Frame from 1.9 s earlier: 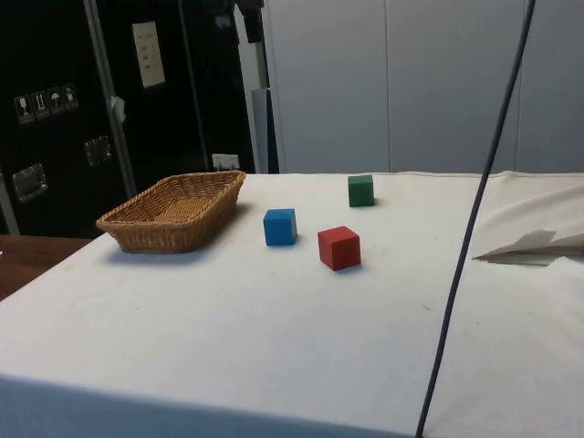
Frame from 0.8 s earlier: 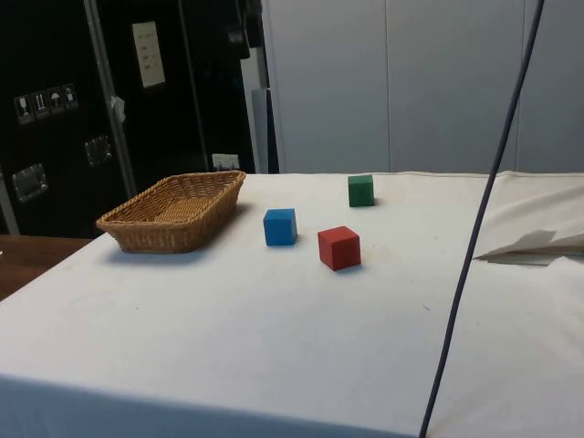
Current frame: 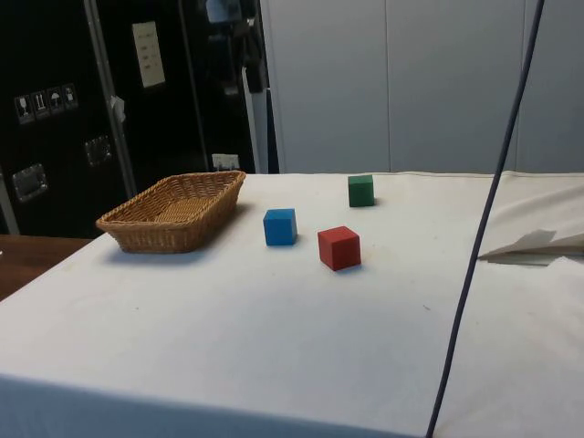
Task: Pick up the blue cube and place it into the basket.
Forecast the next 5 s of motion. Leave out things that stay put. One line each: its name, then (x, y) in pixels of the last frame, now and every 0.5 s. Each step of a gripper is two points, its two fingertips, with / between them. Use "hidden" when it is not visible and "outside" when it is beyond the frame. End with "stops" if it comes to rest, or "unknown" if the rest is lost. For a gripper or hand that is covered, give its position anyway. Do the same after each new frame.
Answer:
black two-finger gripper: (233, 98)/(255, 90) (238, 124)/(258, 113) (244, 151)/(260, 137) (250, 174)/(263, 157) (262, 184)/(272, 167) (268, 198)/(277, 180) (269, 215)/(278, 195) (270, 226)/(280, 206) (272, 238)/(282, 216) (276, 240)/(281, 225) (272, 228)/(278, 214)

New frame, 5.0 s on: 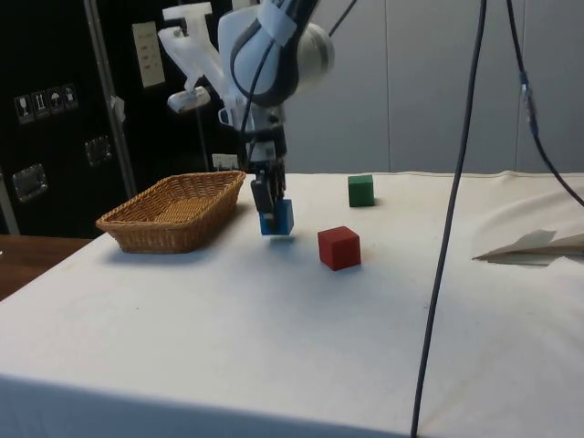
blue cube: (276, 217) (273, 189) (270, 163) (264, 154) (242, 139) (213, 142) (193, 155) (178, 172) (176, 191) (175, 207) (174, 210)
black two-finger gripper: (272, 228)/(278, 214) (269, 199)/(275, 186) (266, 173)/(273, 161) (259, 163)/(266, 151) (237, 149)/(245, 136) (207, 152)/(216, 140) (186, 165)/(197, 152) (171, 183)/(182, 170) (169, 201)/(181, 186) stops

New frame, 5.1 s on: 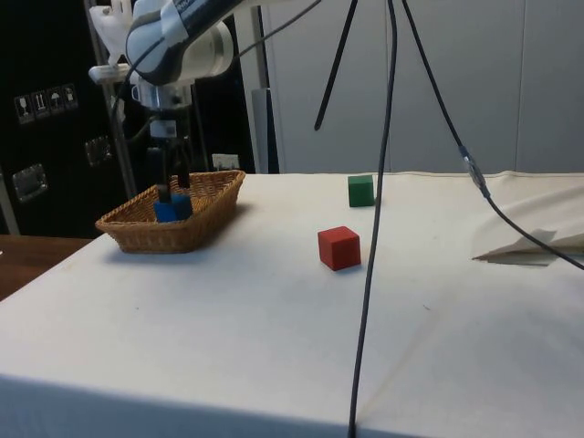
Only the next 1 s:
black two-finger gripper: (164, 202)/(184, 186) (169, 176)/(188, 162) (173, 150)/(193, 138)

